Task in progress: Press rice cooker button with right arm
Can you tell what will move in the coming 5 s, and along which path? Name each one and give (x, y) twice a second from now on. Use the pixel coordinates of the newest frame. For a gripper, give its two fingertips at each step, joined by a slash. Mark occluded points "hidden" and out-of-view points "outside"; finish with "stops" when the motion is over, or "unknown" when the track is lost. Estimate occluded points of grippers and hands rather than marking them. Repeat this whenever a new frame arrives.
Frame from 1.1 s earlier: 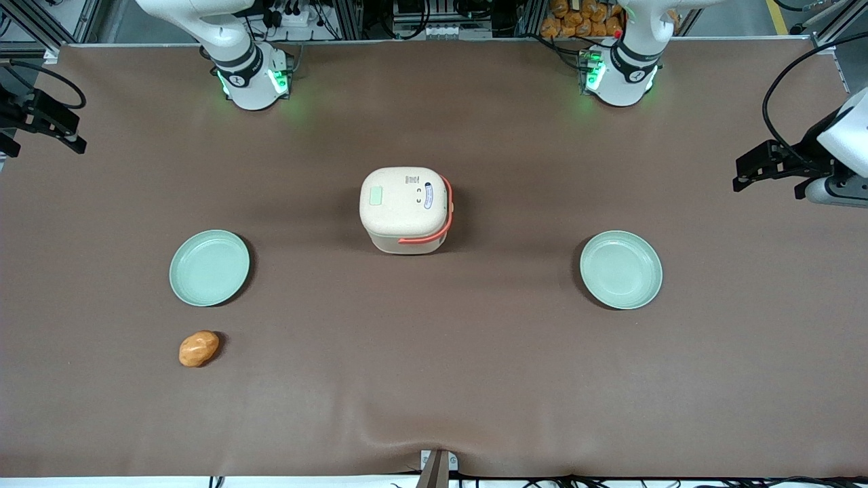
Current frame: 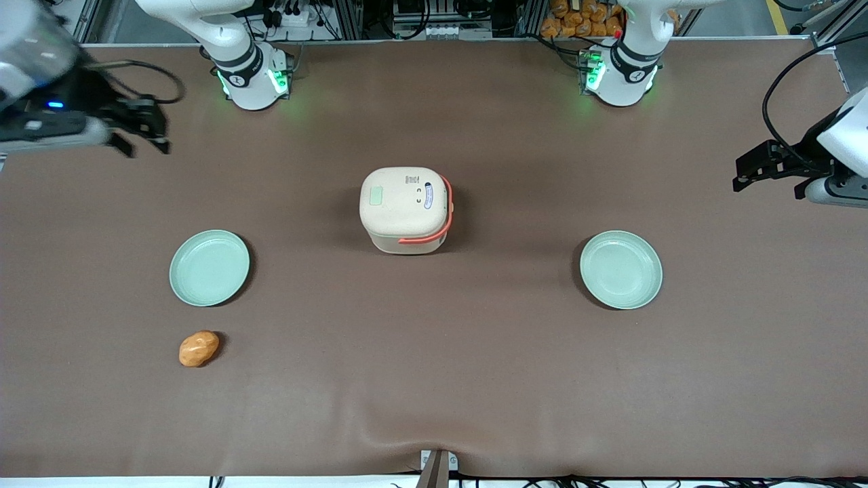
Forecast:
gripper: (133, 153)/(168, 149) (251, 167)/(252, 167) (334, 187)/(335, 187) (356, 192)/(356, 192) (374, 194)/(374, 194) (375, 195)/(375, 195) (375, 197)/(376, 197) (371, 197)/(372, 197) (300, 192)/(320, 194) (153, 166)/(207, 176) (54, 159)/(110, 163)

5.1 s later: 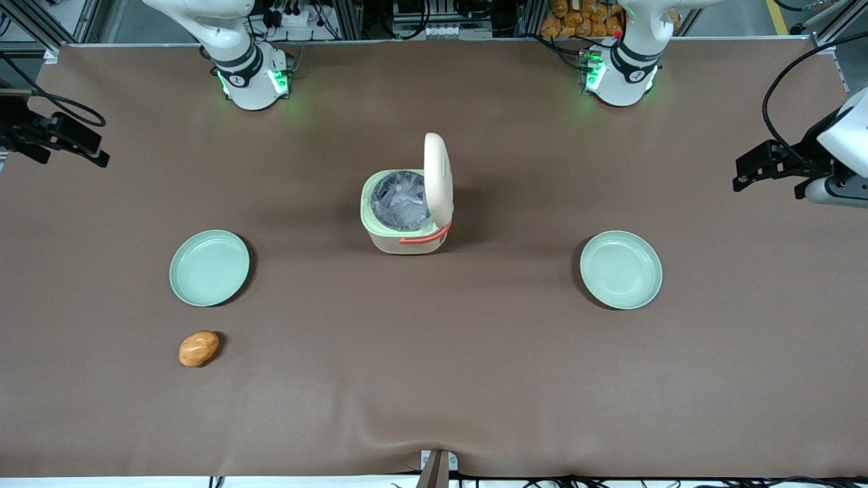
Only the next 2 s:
gripper: (51, 159)/(106, 162) (43, 144)/(99, 145) stops

